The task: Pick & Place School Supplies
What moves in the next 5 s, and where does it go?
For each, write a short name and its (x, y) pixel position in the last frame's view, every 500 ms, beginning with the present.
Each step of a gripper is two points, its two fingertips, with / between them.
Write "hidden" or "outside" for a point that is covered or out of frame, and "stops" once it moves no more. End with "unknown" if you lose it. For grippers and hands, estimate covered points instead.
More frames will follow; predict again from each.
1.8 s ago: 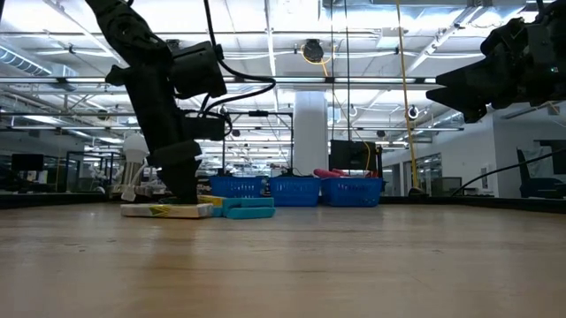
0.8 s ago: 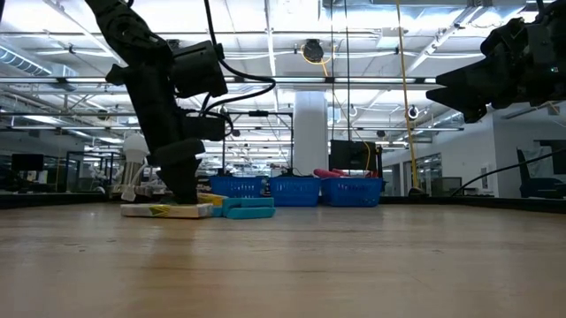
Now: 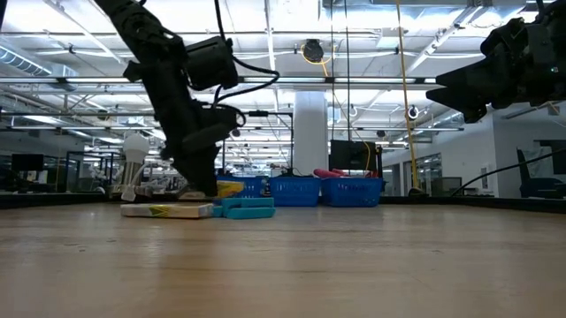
yellow crayon box: (212, 190) (228, 171) (233, 157) (236, 154) (235, 170) hidden hidden hidden hidden hidden hidden
robot's left gripper: (211, 195)/(215, 195) (229, 175)/(235, 174) (232, 161)/(238, 160) (238, 155)/(245, 154) (233, 175)/(240, 173) (232, 175)/(242, 173) (231, 168)/(247, 165) (237, 134)/(242, 120) (210, 140)/(193, 129) (167, 193)/(145, 193) (160, 213)/(137, 219)

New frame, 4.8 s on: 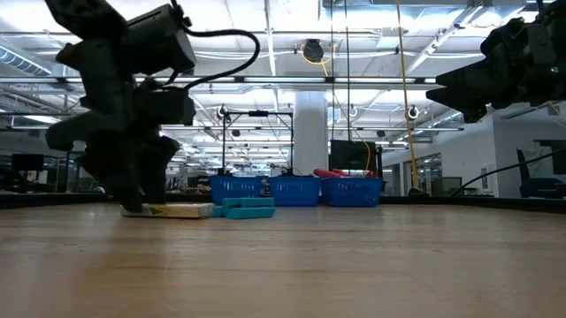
yellow and white crayon box: (167, 210) (168, 210) (168, 210) (185, 197) (207, 181) (230, 162) (249, 143) (245, 141) (242, 140) hidden hidden
robot's left gripper: (164, 207)/(142, 212) (165, 213)/(143, 219) (165, 213)/(150, 218) (176, 208)/(165, 212) (193, 196)/(184, 197) (231, 158)/(232, 159) (240, 146)/(248, 145) (236, 137)/(246, 134) (243, 161)/(254, 157) (238, 169)/(250, 166) (235, 170)/(253, 165)

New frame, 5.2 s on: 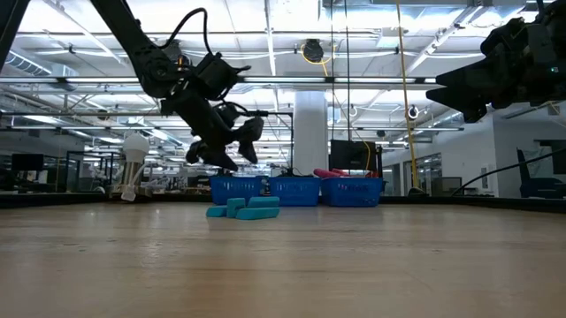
teal eraser: (222, 211) (222, 211) (222, 211) (222, 211) (224, 211) (225, 210) (221, 210) (216, 209) (224, 178) (259, 118) (277, 100)
teal eraser: (236, 208) (236, 208) (236, 208) (236, 208) (238, 208) (242, 208) (247, 208) stops
robot's left gripper: (240, 168)/(257, 163) (267, 151)/(279, 138) (208, 195)/(222, 187) (196, 197)/(213, 191) (194, 213)/(212, 211) (220, 211)/(237, 215) (204, 209)/(223, 215) (206, 211)/(213, 214) (217, 189)/(221, 191) (258, 111)/(260, 113) (286, 92)/(287, 95)
robot's right gripper: (436, 89)/(429, 101) (436, 89)/(429, 101) (436, 89)/(429, 101) (436, 89)/(429, 101) (436, 89)/(429, 101) (436, 89)/(429, 101) (436, 89)/(429, 101) (436, 89)/(429, 101) (436, 89)/(429, 101) (436, 89)/(429, 101) (433, 77)/(427, 91)

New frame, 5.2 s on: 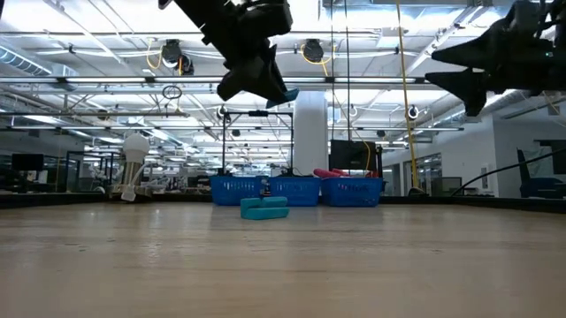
teal eraser: (282, 98) (291, 102) (300, 106) (306, 109) (306, 109) (306, 109) (306, 110) (306, 108) (310, 114) (306, 134) (295, 152)
robot's left gripper: (286, 94)/(285, 99) (303, 112)/(300, 119) (312, 103)/(311, 109) (312, 102)/(311, 109) (312, 103)/(311, 109) (311, 103)/(310, 109) (312, 106)/(311, 112) (312, 107)/(316, 114) (309, 84)/(319, 84) (276, 74)/(284, 59) (268, 82)/(276, 65)
robot's right gripper: (429, 68)/(425, 85) (405, 100)/(410, 117) (344, 85)/(351, 109) (304, 91)/(313, 114) (307, 98)/(312, 110) (308, 102)/(311, 108) (310, 105)/(311, 108) (309, 104)/(310, 106) (314, 112)/(315, 114) (313, 134)/(314, 135) (294, 153)/(296, 153)

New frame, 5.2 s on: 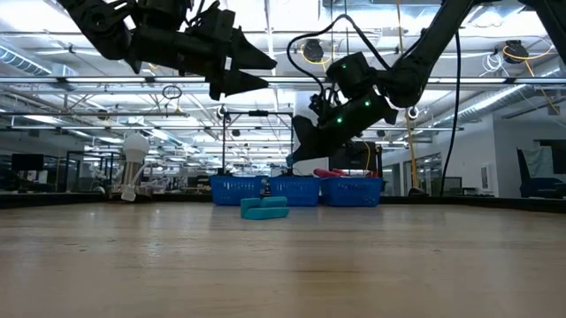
robot's left gripper: (269, 81)/(276, 65) (269, 82)/(276, 64) (266, 97)/(273, 82) (238, 155)/(244, 140) (236, 201)/(252, 199) (224, 211)/(243, 212) (222, 210)/(232, 216) (226, 211)/(233, 217) (233, 211)/(236, 214) (242, 209)/(243, 211) (243, 202)/(243, 205)
robot's right gripper: (300, 155)/(302, 155) (299, 156)/(305, 156) (288, 108)/(293, 115) (303, 109)/(306, 118) stops

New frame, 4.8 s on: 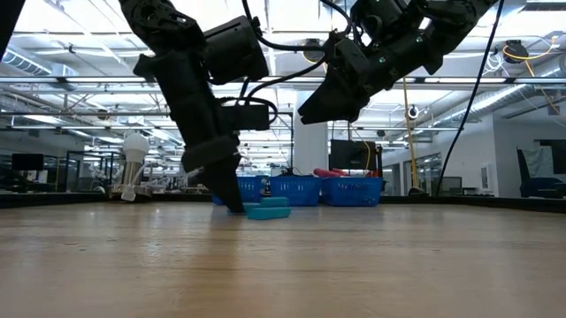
teal eraser: (244, 208) (248, 182) (264, 156) (281, 130) (288, 120) (289, 119) (290, 118) (290, 117) (291, 117) (294, 123) (297, 130)
robot's left gripper: (242, 207)/(243, 210) (245, 179)/(245, 184) (281, 120)/(282, 127) (285, 113)/(286, 120) (283, 112)/(285, 119) (283, 113)/(285, 119) (285, 114)/(287, 120) (284, 113)/(286, 119) (284, 111)/(286, 117) (288, 110)/(293, 120) (296, 87)/(308, 82)
robot's right gripper: (303, 112)/(306, 119) (304, 114)/(308, 122) (288, 120)/(293, 130) (287, 118)/(292, 128) (290, 111)/(295, 120) (294, 113)/(298, 122) (294, 111)/(295, 115) (294, 110)/(294, 113) (294, 110)/(295, 113) (295, 112)/(296, 114) (300, 124)/(300, 125)

